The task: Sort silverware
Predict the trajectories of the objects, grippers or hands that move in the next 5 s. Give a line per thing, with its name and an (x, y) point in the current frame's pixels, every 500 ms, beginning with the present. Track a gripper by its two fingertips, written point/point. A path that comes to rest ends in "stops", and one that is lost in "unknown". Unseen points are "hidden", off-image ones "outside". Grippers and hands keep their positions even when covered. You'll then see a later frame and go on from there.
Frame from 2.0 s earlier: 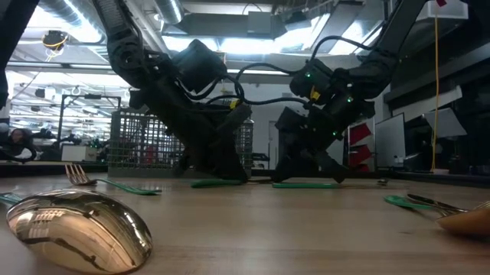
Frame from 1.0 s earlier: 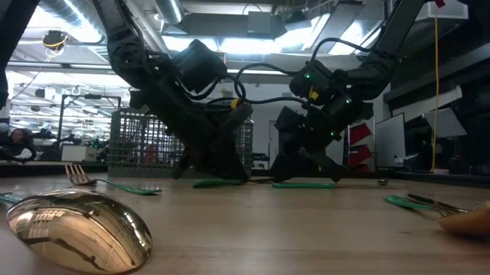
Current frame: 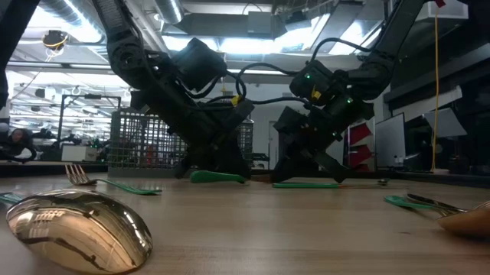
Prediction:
green-handled gold knife: (246, 178) (250, 168) (223, 111) (208, 91) (201, 95) (194, 117) (180, 96) (195, 121) (188, 130) (181, 138) (181, 138)
robot's left gripper: (248, 181)/(251, 179) (249, 141)/(251, 138) (212, 72)/(214, 70) (176, 51)/(178, 49) (169, 52)/(171, 51) (161, 60)/(164, 59) (159, 62)/(162, 61) (159, 63)/(161, 62) (159, 63)/(161, 62) (154, 71)/(155, 69) (130, 89)/(133, 85)
robot's right gripper: (273, 177)/(272, 177) (284, 170)/(284, 170) (264, 120)/(264, 120) (239, 50)/(239, 50) (236, 69)/(236, 69) (225, 88)/(225, 88) (222, 69)/(222, 69) (226, 90)/(226, 90) (220, 92)/(216, 87) (232, 66)/(230, 61) (275, 71)/(274, 68)

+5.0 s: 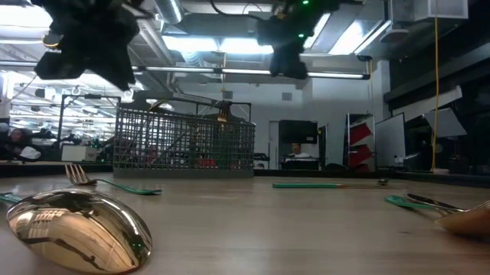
green-handled gold fork: (112, 182) (112, 182) (112, 182) (112, 182) (112, 182) (104, 182) (96, 183) (134, 170) (190, 137) (256, 80) (238, 83)
robot's left gripper: (130, 89)/(133, 85) (95, 143)/(102, 141) (98, 175)/(107, 173) (102, 176)/(109, 175) (101, 177)/(109, 176) (100, 177)/(108, 176) (95, 192)/(102, 191) (114, 186)/(115, 186) (217, 131)/(217, 131) (251, 66)/(251, 66) (233, 72)/(233, 72)
robot's right gripper: (275, 71)/(274, 68) (287, 91)/(285, 89) (283, 90)/(281, 89) (294, 96)/(292, 95) (301, 101)/(299, 100) (306, 106)/(305, 105) (309, 107)/(308, 107) (316, 110)/(315, 110) (319, 108)/(319, 109) (319, 99)/(319, 102) (328, 120)/(327, 123)

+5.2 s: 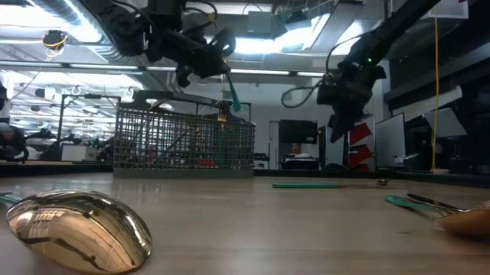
green-handled gold fork: (230, 84) (218, 92) (212, 107) (219, 135) stops
robot's left gripper: (229, 69)/(230, 69) (220, 77)/(221, 77) (215, 97)/(217, 96) (210, 105)/(216, 104) (219, 82)/(224, 80) (219, 77)/(222, 73) (221, 84)/(223, 80) (223, 114)/(226, 111) (231, 133)/(235, 131) (232, 137)/(236, 135) (228, 136)/(229, 133)
robot's right gripper: (335, 134)/(334, 136) (327, 134)/(325, 137) (319, 132)/(316, 135) (333, 150)/(329, 152) (344, 158)/(340, 158) (379, 163)/(375, 162) (382, 186)/(377, 185) (371, 182)/(367, 181) (338, 176)/(335, 175) (340, 186)/(336, 184) (342, 188)/(338, 186)

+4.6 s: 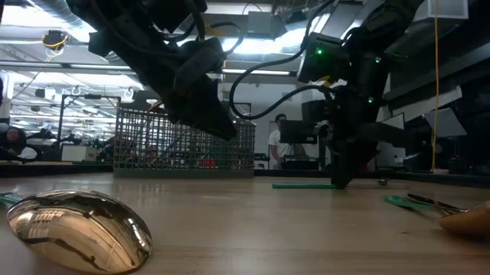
green-handled gold knife: (338, 186) (338, 186) (338, 186) (337, 186) (330, 187) (321, 187) (312, 188) (312, 188) (312, 188) (307, 188) (303, 188)
robot's left gripper: (232, 137)/(236, 135) (226, 135)/(227, 132) (225, 135)/(226, 132) (225, 135)/(226, 131) (226, 134)/(227, 131) (250, 117)/(252, 112) (289, 135)/(293, 132) (311, 169)/(315, 170) (294, 190)/(298, 192) (284, 202)/(286, 202) (284, 204)/(287, 203)
robot's right gripper: (341, 187)/(337, 185) (341, 188)/(337, 186) (338, 187)/(332, 185) (339, 187)/(337, 187) (326, 184)/(324, 183) (301, 167)/(299, 167) (330, 123)/(328, 123) (344, 109)/(342, 109) (345, 101)/(343, 102) (353, 118)/(351, 119) (348, 154)/(346, 155)

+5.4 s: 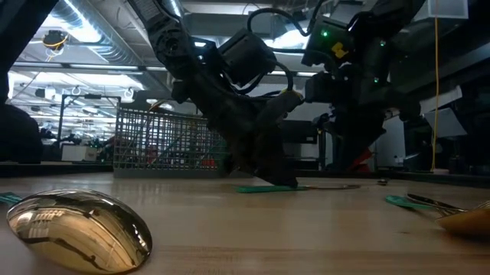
green-handled gold knife: (299, 188) (301, 188) (303, 188) (305, 188) (311, 188) (311, 188) (309, 188) (307, 188) stops
robot's left gripper: (285, 205)/(287, 203) (287, 203)/(289, 202) (294, 198)/(296, 197) (296, 196)/(299, 195) (297, 195)/(300, 194) (294, 194)/(298, 193) (292, 198)/(298, 194) (292, 198)/(296, 197) stops
robot's right gripper: (342, 167)/(339, 167) (336, 177)/(325, 175) (322, 185)/(310, 182) (320, 200)/(309, 197) (319, 200)/(317, 200) (319, 200)/(316, 200) (319, 202)/(317, 200) (313, 197)/(311, 195) (307, 186)/(305, 184) (309, 186)/(306, 184) (313, 168)/(310, 166)

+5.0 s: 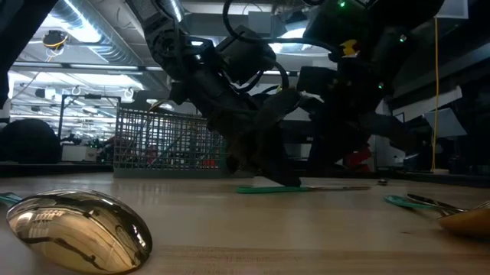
green-handled gold knife: (303, 189) (302, 189) (302, 189) (302, 189) (302, 189) (306, 190) (312, 191) (315, 192) (316, 192) (319, 192) (323, 192)
robot's left gripper: (293, 196)/(293, 196) (294, 196)/(294, 196) (294, 196)/(294, 196) (294, 196)/(294, 196) (294, 196)/(294, 196) (298, 194)/(298, 194) (304, 191)/(304, 191) (307, 189)/(307, 188) (310, 184)/(310, 184) (309, 183)/(309, 183) (283, 171)/(283, 171)
robot's right gripper: (313, 168)/(310, 166) (332, 179)/(329, 177) (360, 188)/(347, 181) (355, 185)/(340, 173) (346, 181)/(334, 171) (333, 179)/(320, 172) (328, 192)/(314, 185) (326, 191)/(324, 191) (332, 195)/(324, 192) (335, 196)/(329, 194) (345, 200)/(341, 199)

